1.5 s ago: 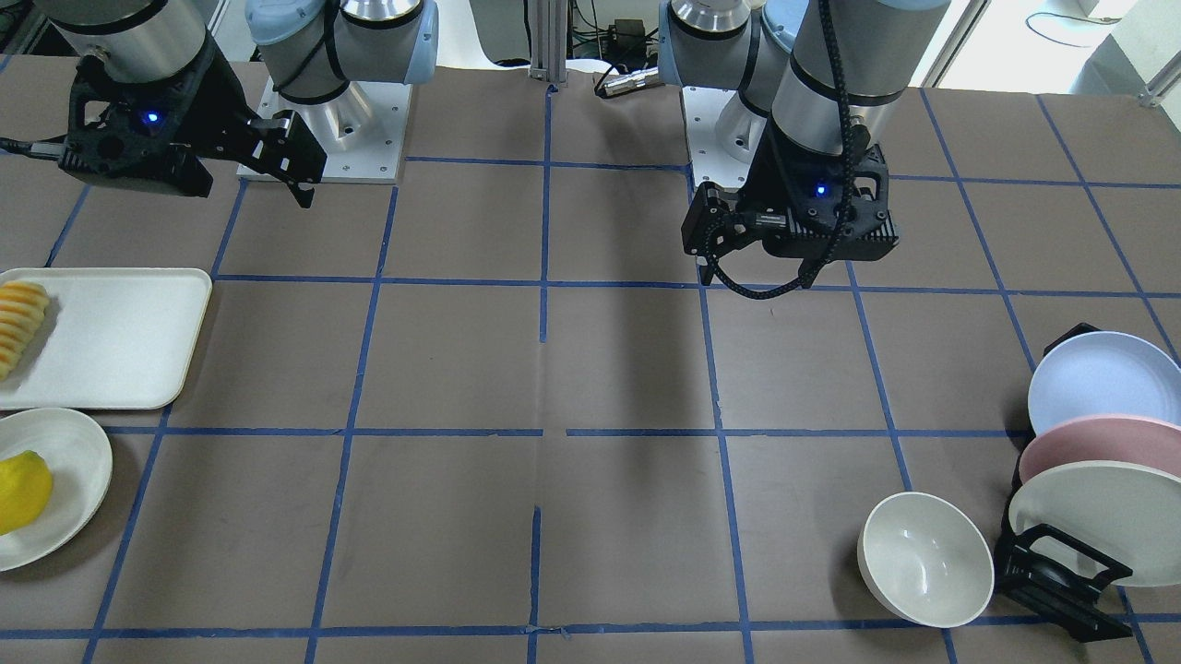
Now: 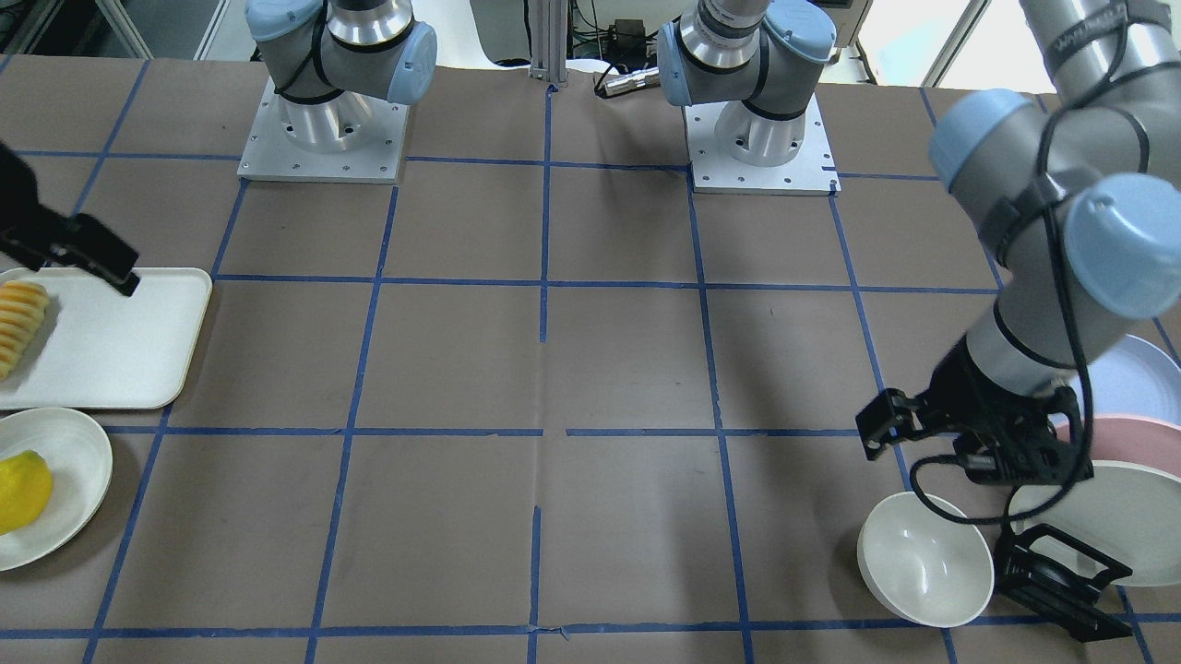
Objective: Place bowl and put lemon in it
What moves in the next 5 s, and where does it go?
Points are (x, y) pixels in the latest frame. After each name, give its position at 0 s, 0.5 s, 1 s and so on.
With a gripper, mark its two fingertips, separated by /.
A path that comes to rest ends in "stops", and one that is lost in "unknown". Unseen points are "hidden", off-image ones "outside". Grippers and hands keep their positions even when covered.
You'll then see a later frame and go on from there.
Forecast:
white bowl: (924, 559) (924, 559) (924, 559) (907, 551) (898, 512) (761, 488) (606, 466) (548, 449) stops
yellow lemon: (17, 491) (17, 491) (17, 491) (16, 491) (13, 491) (21, 455) (30, 415) (117, 403) (236, 409) (352, 417) (441, 425)
robot's left gripper: (949, 448)/(867, 449) (983, 531)/(913, 529) (981, 546)/(925, 545) (958, 544)/(955, 544) (956, 520)/(956, 520) (836, 472)/(836, 472) (645, 456)/(645, 456) (603, 447)/(603, 447) (617, 440)/(586, 440) (706, 409)/(629, 406) (762, 313)/(676, 304)
robot's right gripper: (132, 286)/(46, 263) (8, 414)/outside outside (23, 503)/outside (38, 504)/outside (30, 486)/outside (44, 425)/outside (136, 411)/(81, 412) (289, 411)/(236, 408) (397, 407)/(346, 405) (485, 425)/(437, 423)

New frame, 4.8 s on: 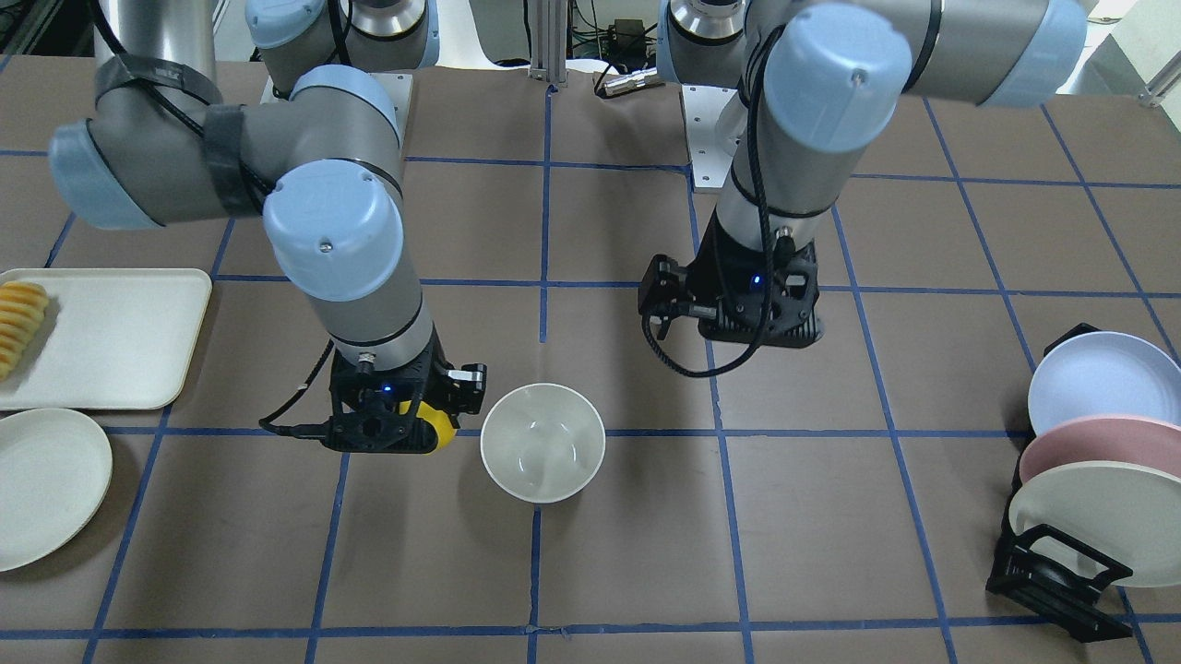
yellow lemon: (424, 422) (470, 430) (515, 437) (539, 445) stops
robot's left gripper: (749, 341)/(664, 334) (768, 290)/(683, 281) (781, 293)/(695, 285) (786, 295)/(699, 288) (787, 294)/(699, 287) (788, 293)/(700, 286) (788, 293)/(700, 286) (789, 294)/(701, 286) (797, 294)/(709, 288) (805, 265)/(718, 262) (808, 262)/(721, 259)
robot's right gripper: (454, 418)/(405, 417) (530, 429)/(484, 427) (551, 440)/(507, 436) (557, 448)/(515, 445) (559, 450)/(517, 447) (570, 443)/(500, 438) (498, 389)/(417, 378) (369, 304)/(282, 289) (321, 257)/(230, 241) (293, 247)/(202, 231) (288, 248)/(197, 230)

